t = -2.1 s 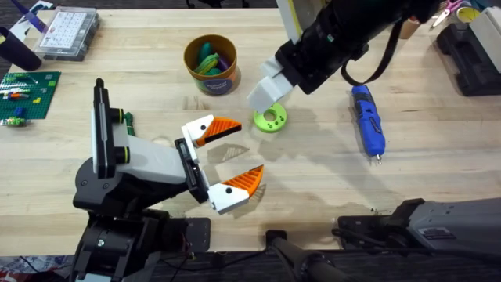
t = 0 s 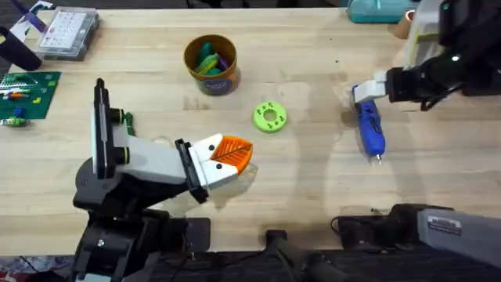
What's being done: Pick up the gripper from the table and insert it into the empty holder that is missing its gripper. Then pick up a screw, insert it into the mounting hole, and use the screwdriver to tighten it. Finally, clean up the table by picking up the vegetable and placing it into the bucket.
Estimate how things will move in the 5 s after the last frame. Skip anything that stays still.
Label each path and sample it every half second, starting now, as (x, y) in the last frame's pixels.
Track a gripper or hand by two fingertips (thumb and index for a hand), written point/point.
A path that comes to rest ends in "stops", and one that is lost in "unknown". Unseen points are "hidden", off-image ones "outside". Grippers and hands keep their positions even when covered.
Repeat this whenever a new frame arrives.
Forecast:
blue electric screwdriver: (368, 122) (368, 122) (368, 122) (369, 122) (371, 124) (376, 118) (400, 83) (432, 35) (434, 10) (395, 4) (334, 7)
robot's right gripper: (361, 100)/(398, 98) (347, 108)/(378, 103) (346, 110)/(377, 104) (347, 112)/(377, 106) (363, 110)/(363, 110) (365, 116)/(365, 116) (392, 64)/(392, 64) outside outside outside outside

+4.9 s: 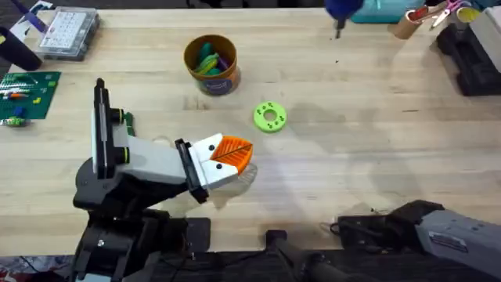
blue electric screwdriver: (343, 6) (298, 8) (233, 17) (213, 36) (205, 53) (187, 57) (180, 61) (177, 67) stops
robot's right gripper: outside outside outside outside (161, 20)/(161, 20) (154, 34)/(154, 34) (149, 43)/(149, 43) (150, 56)/(150, 56) (151, 57)/(151, 57) stops

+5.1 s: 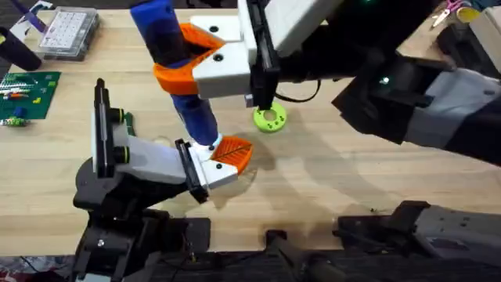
blue electric screwdriver: (178, 71) (173, 60) (165, 14) (226, 17) (280, 33) (302, 56) (301, 50) stops
robot's left gripper: (253, 147)/(253, 147) (252, 147)/(252, 147) (252, 147)/(252, 147) (252, 147)/(252, 147) (252, 147)/(252, 147) (253, 147)/(253, 147) (253, 147)/(253, 147) (246, 136)/(259, 160) (230, 116)/(256, 148) (176, 102)/(221, 114) (127, 76)/(182, 75)
robot's right gripper: (152, 60)/(152, 60) (145, 52)/(145, 52) outside outside (271, 18)/(271, 18) (288, 56)/(288, 56) (294, 63)/(288, 31) (294, 59)/(295, 21) outside outside (360, 14)/outside

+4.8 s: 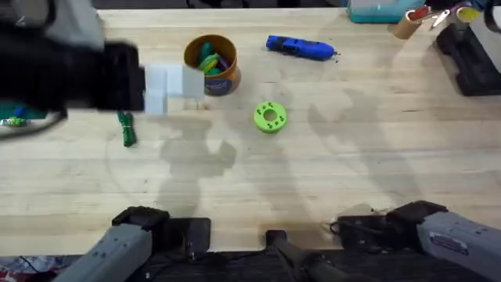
green toy asparagus bundle: (127, 128) (127, 128) (127, 128) (127, 128) (131, 126) (129, 128) (160, 73) (189, 25) (203, 49) (211, 63) (211, 63)
robot's left gripper: (139, 87)/(192, 86) (95, 98)/(144, 86) (108, 128)/(145, 110) (113, 134)/(146, 117) (132, 125)/(136, 123) (133, 124)/(133, 124) (136, 35)/(136, 35) (196, 17)/(196, 17) (202, 50)/(218, 48) (187, 44)/(224, 41) (128, 42)/(187, 48)
robot's right gripper: outside (360, 17)/(413, 3) (361, 13)/outside stops

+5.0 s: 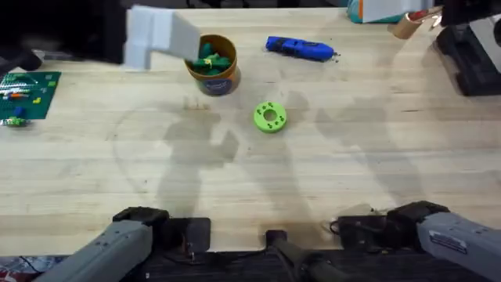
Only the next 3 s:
human hand: outside outside outside outside outside (341, 131)/(355, 119) (316, 78)/(336, 62)
robot's left gripper: (128, 42)/(187, 48) (108, 44)/(175, 53) stops

